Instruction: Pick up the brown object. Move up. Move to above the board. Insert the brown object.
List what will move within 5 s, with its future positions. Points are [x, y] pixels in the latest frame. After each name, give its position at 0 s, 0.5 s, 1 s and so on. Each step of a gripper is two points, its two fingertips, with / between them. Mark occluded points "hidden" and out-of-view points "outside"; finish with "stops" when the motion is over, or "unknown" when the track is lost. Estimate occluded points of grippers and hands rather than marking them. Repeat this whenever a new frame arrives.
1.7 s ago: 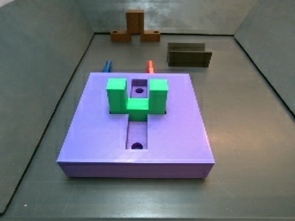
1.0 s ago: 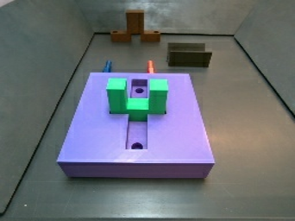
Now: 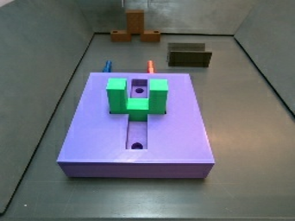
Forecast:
brown T-shaped block: [136, 28] [136, 28] [135, 27] [135, 27] [136, 26] [136, 25] [137, 20] [136, 8] hidden hidden hidden
gripper: [148, 6]/[124, 5] [147, 14]/[123, 13] [146, 21]/[123, 19] [140, 21]/[129, 20] [141, 19]/[130, 18] [141, 17]/[131, 16] [142, 16]/[131, 16] outside outside outside outside

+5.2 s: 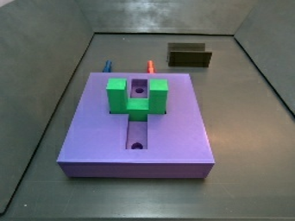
brown T-shaped block: hidden hidden [140, 6] [141, 26] [143, 45] [144, 51] [142, 57] [137, 70] [134, 78] [134, 89] [136, 96]
gripper: outside outside outside [148, 11]/[129, 5] [145, 29]/[134, 21] [143, 37]/[140, 28] [138, 42]/[139, 31] [136, 50]/[138, 38] [133, 63]/[135, 51] [133, 76]/[135, 63] [135, 83]/[136, 70]

